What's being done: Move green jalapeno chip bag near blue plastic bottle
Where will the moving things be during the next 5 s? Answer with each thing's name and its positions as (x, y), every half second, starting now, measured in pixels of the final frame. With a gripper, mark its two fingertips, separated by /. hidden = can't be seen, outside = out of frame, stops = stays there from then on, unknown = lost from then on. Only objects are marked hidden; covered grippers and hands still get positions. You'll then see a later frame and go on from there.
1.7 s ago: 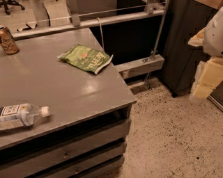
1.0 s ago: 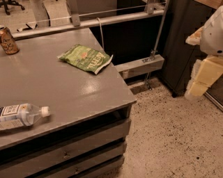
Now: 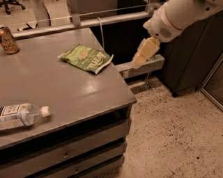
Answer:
green jalapeno chip bag: (86, 58) (86, 58) (86, 58) (86, 58) (86, 58) (84, 59) (80, 62) (78, 63) stops
robot gripper: (134, 66)/(144, 26) (112, 59)/(123, 24) (94, 58)/(106, 27) (82, 61)/(95, 33) (78, 66)/(92, 40) (79, 68)/(91, 46) (78, 62)/(84, 51) (80, 55)/(82, 51) (80, 54)/(82, 51) (82, 54)/(84, 51) (83, 58)/(86, 50)

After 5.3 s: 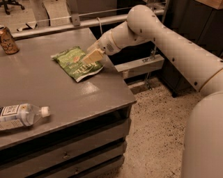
green jalapeno chip bag: (77, 64) (77, 64) (77, 64) (77, 63) (75, 63) (73, 63) (73, 63) (77, 55) (76, 53) (72, 58) (64, 69)
robot gripper: (82, 62)/(87, 50) (81, 69)/(92, 44) (80, 72)/(91, 44) (77, 75)/(87, 49) (75, 73)/(83, 55) (75, 71)/(81, 58) (76, 70)/(82, 59) (80, 59)/(85, 48) (81, 56)/(85, 45) (80, 62)/(82, 50) (74, 73)/(75, 60)

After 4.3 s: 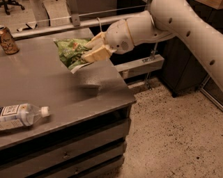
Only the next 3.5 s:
green jalapeno chip bag: (74, 54) (67, 65) (59, 76) (54, 84) (53, 87) (54, 90) (62, 102) (63, 103)
robot gripper: (82, 58)/(85, 46) (76, 69)/(78, 57) (70, 81)/(71, 68) (66, 89)/(66, 76) (65, 91)/(65, 79) (64, 92)/(65, 80) (68, 102)/(61, 80) (79, 109)/(65, 67)

